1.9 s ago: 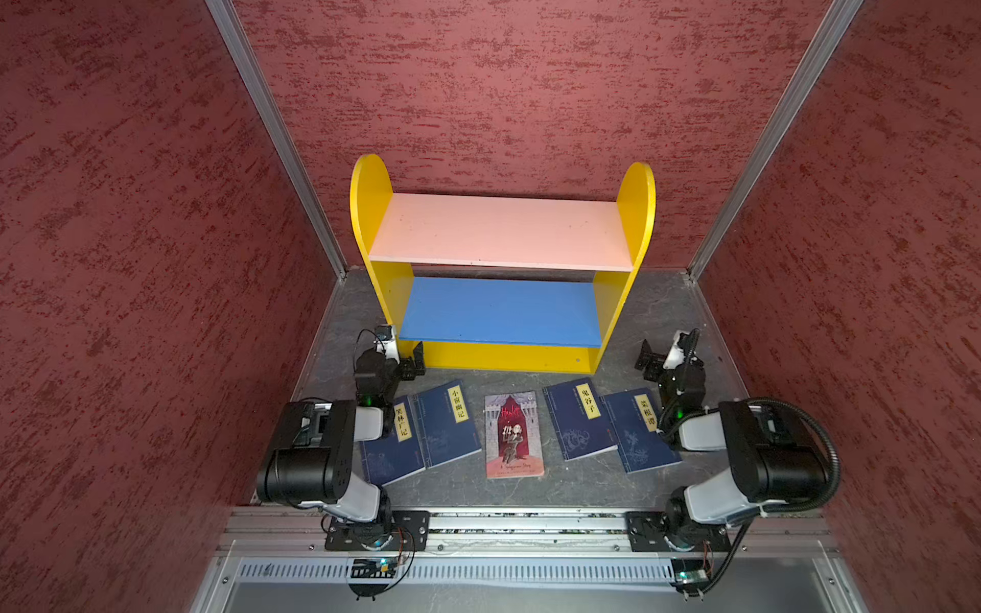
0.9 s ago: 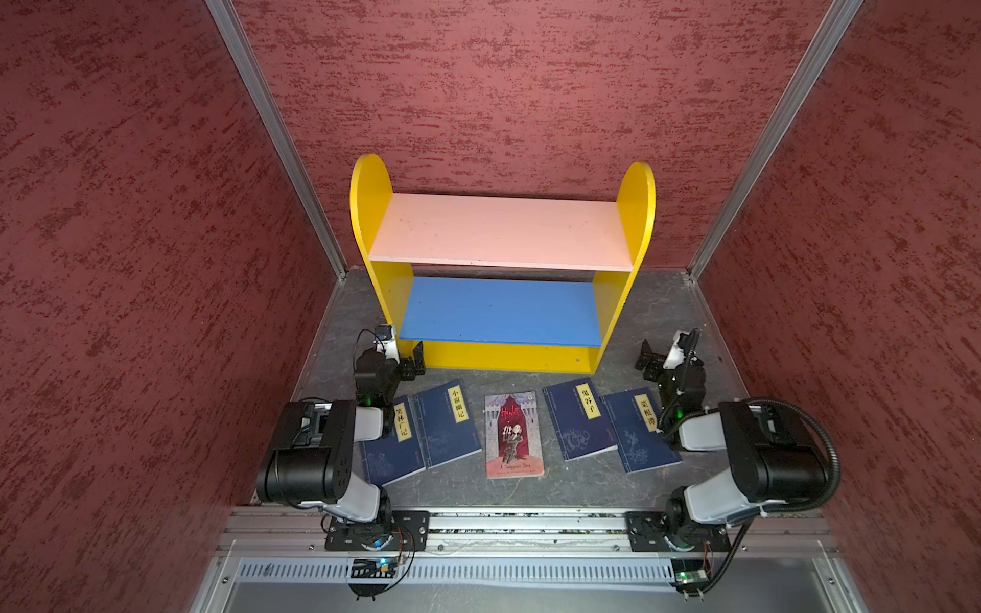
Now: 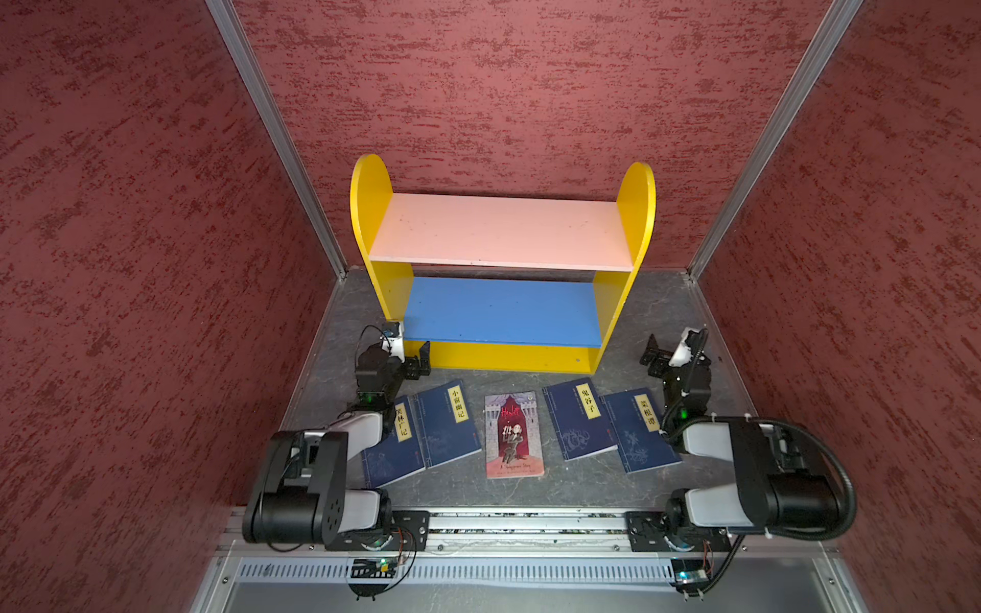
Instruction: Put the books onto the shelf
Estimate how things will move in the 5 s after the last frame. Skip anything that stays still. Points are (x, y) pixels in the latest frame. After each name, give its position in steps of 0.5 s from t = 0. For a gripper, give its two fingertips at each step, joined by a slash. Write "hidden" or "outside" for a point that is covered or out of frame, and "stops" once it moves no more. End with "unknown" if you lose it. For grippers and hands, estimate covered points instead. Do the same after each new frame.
robot's left gripper: (392, 339)/(428, 342) (425, 346)/(459, 363) (464, 381)/(493, 405) (476, 407)/(507, 410) (480, 415)/(510, 409) (483, 423)/(513, 417) (480, 423)/(512, 417) (487, 424)/(518, 416) (494, 418)/(520, 409) (503, 416)/(514, 411) (504, 415)/(505, 415)
robot's right gripper: (651, 337)/(688, 347) (687, 309)/(724, 331) (623, 356)/(655, 374) (538, 425)/(571, 425) (516, 440)/(548, 440) (519, 441)/(547, 445) (514, 435)/(538, 440) (513, 435)/(536, 440) (512, 435)/(535, 440) (512, 434)/(535, 440) (519, 437)/(544, 444)

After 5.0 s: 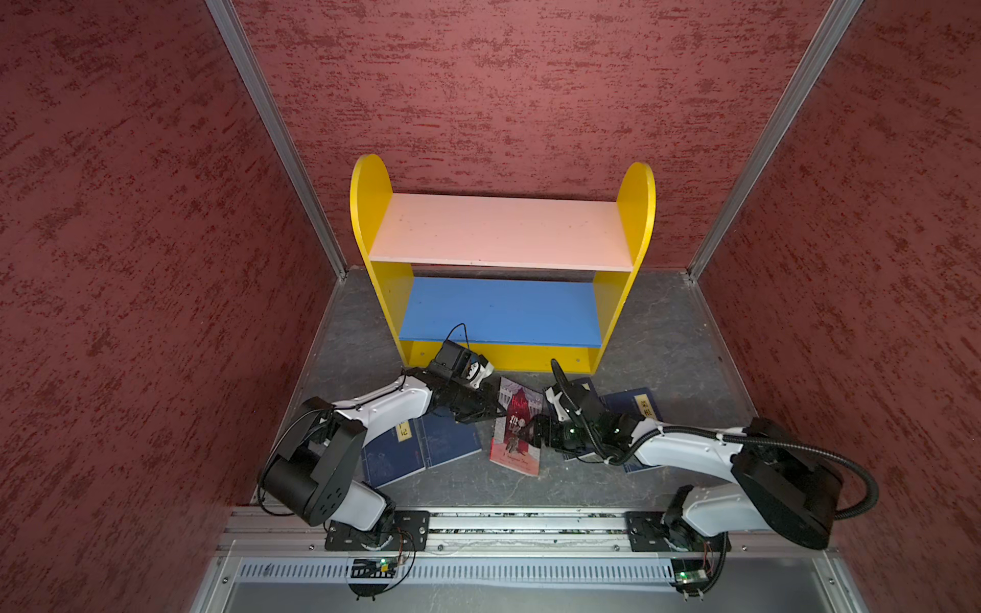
pink and red illustrated book: (518, 426) (511, 410) (504, 394) (476, 351) (456, 328) stops
robot's left gripper: (504, 415)/(506, 415) (505, 410)/(506, 410) (490, 386)/(491, 386) (456, 346)/(457, 345) (439, 330)/(440, 328) (436, 326)/(436, 325) (437, 329)/(438, 328) (437, 336)/(437, 334) (435, 354)/(441, 335) (418, 365)/(428, 344) (417, 365)/(427, 344)
robot's right gripper: (518, 437)/(543, 444) (531, 422)/(555, 429) (537, 394)/(557, 400) (516, 378)/(530, 387) (489, 364)/(499, 377) (476, 354)/(484, 369) (468, 347)/(472, 358) (468, 348)/(468, 349) (464, 343)/(464, 344) (473, 338)/(474, 338) (471, 343)/(472, 344)

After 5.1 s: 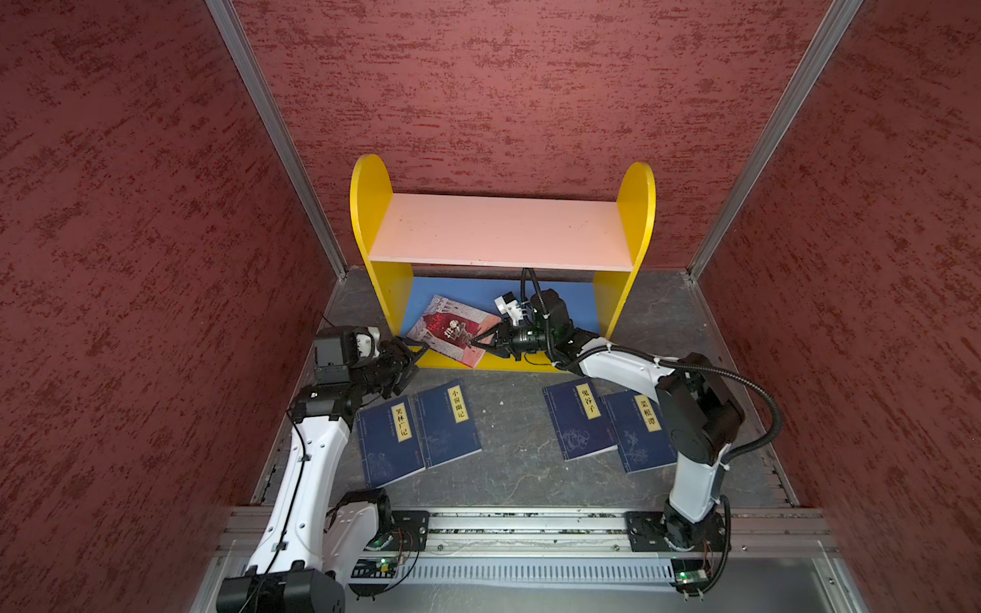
robot's left gripper: (418, 366)/(428, 346) (420, 361)/(429, 342) (419, 360)/(429, 341) (419, 359)/(429, 339) (419, 361)/(428, 341) (403, 337)/(415, 318) (392, 335)/(404, 315) (391, 339)/(403, 319) stops
robot's right gripper: (472, 343)/(473, 344) (468, 335)/(469, 336) (468, 326)/(474, 332) (473, 323)/(485, 330) (483, 314)/(493, 320) (486, 312)/(494, 316) (485, 309)/(493, 312) (482, 306)/(493, 311) (493, 310)/(504, 315) (483, 311)/(493, 315) (475, 312)/(484, 315)

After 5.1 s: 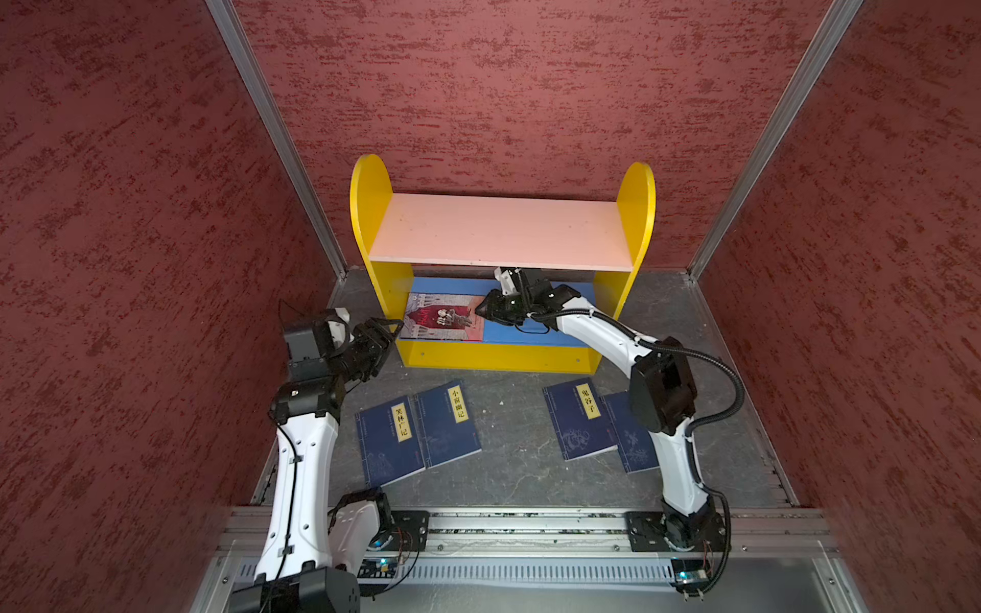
robot's left gripper: (391, 344)/(401, 323) (390, 344)/(400, 323) (389, 344)/(399, 322) (389, 344)/(399, 323) (396, 355)/(406, 334) (401, 356)/(413, 338) (410, 352)/(426, 337) (425, 348)/(441, 338) (434, 346)/(450, 337) stops
robot's right gripper: (475, 312)/(484, 315) (475, 312)/(484, 315) (472, 313)/(482, 317) (474, 309)/(487, 313) (491, 323)/(503, 326) (477, 347)/(485, 349) (465, 345)/(472, 346) (480, 355)/(487, 356) (501, 362)/(509, 364) stops

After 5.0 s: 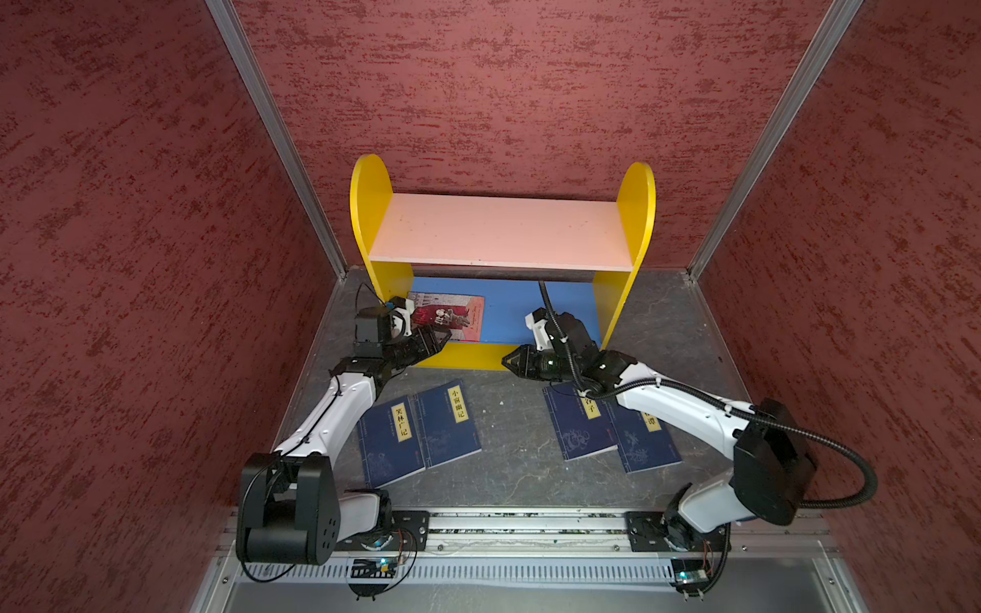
navy book with yellow label: (579, 418) (579, 418) (579, 418) (579, 418) (578, 419) (565, 423) (541, 432) (542, 432) (539, 432) (533, 431) (528, 430)
robot's left gripper: (434, 341)/(450, 333) (433, 345)/(450, 336) (423, 388)/(442, 372) (467, 401)/(486, 395) (487, 400)/(506, 400) (484, 397)/(505, 396) (499, 412)/(519, 404) (507, 436)/(531, 431) (508, 437)/(532, 431) (505, 424)/(526, 416) (505, 421)/(527, 414)
robot's right gripper: (502, 363)/(510, 364) (503, 364)/(512, 366) (524, 400)/(540, 403) (585, 401)/(605, 413) (590, 399)/(610, 412) (569, 403)/(587, 412) (550, 421)/(570, 428) (549, 425)/(569, 432) (542, 430)/(562, 436) (538, 435)/(556, 441) (535, 437)/(553, 443)

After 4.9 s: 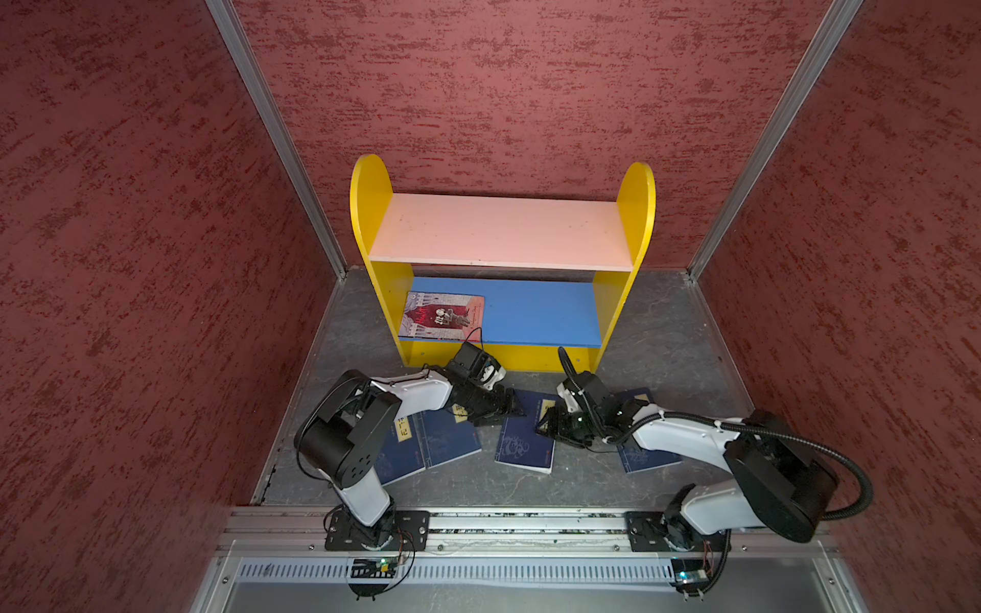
navy book with yellow label: (527, 431) (529, 428) (526, 427) (524, 425) (524, 410) (527, 374) (497, 277) (454, 222) (448, 218) (441, 212) (434, 207)
robot's left gripper: (505, 422)/(526, 415) (508, 425)/(528, 418) (507, 419)/(521, 412) (513, 415)/(514, 414) (518, 404)/(520, 404) (512, 364)/(513, 366) (476, 274)/(477, 274) (433, 225)/(434, 224) (428, 221)/(429, 219) (424, 218)/(423, 216) (416, 215)/(416, 212)
robot's right gripper: (535, 437)/(553, 443) (531, 437)/(549, 443) (530, 436)/(548, 443) (529, 433)/(547, 440) (557, 423)/(575, 430) (570, 395)/(586, 400) (559, 346)/(569, 347) (509, 312)/(514, 312) (472, 283)/(477, 284) (450, 260)/(457, 262) (447, 245)/(448, 245)

